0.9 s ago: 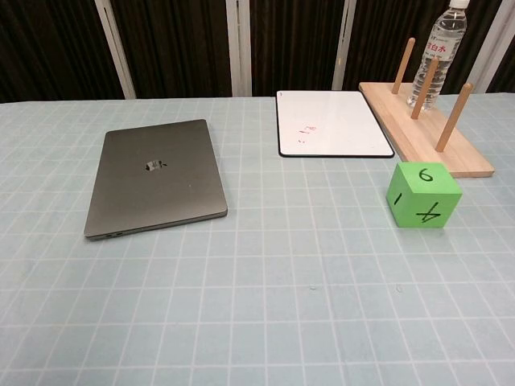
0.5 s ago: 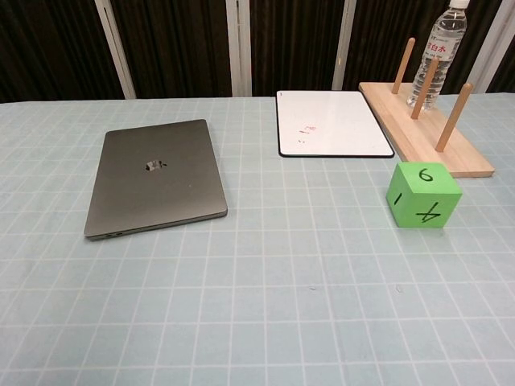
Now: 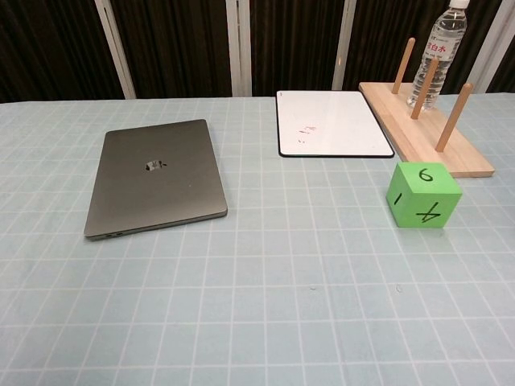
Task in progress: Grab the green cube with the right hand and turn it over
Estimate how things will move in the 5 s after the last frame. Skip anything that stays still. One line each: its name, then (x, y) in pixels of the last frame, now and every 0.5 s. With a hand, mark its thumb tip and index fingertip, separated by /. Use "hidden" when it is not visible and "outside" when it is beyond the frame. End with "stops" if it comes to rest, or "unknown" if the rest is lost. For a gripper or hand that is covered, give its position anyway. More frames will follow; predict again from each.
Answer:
green numbered cube: (423, 195) (423, 195) (423, 195) (423, 195) (423, 195) (419, 195) (412, 194) (398, 198) (385, 199) (381, 207) (383, 217)
right robot hand: outside outside (513, 138)/(493, 138) (510, 154)/(482, 157) (494, 164)/(463, 169) (476, 165)/(445, 170) (459, 160)/(430, 166) (434, 163)/(406, 167) (407, 162)/(381, 166) (391, 172)/(366, 175) (386, 185)/(359, 190)

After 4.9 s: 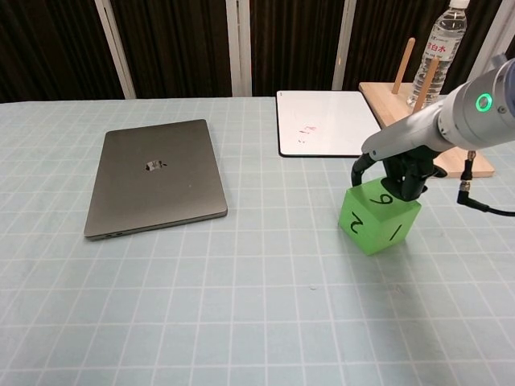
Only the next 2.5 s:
green numbered cube: (379, 215) (398, 229) (416, 241) (422, 245) stops
right robot hand: (383, 182)/(356, 186) (399, 200)/(371, 209) (413, 218)/(384, 232) (417, 229)/(387, 243) (395, 202)/(358, 199) (367, 165)/(317, 133)

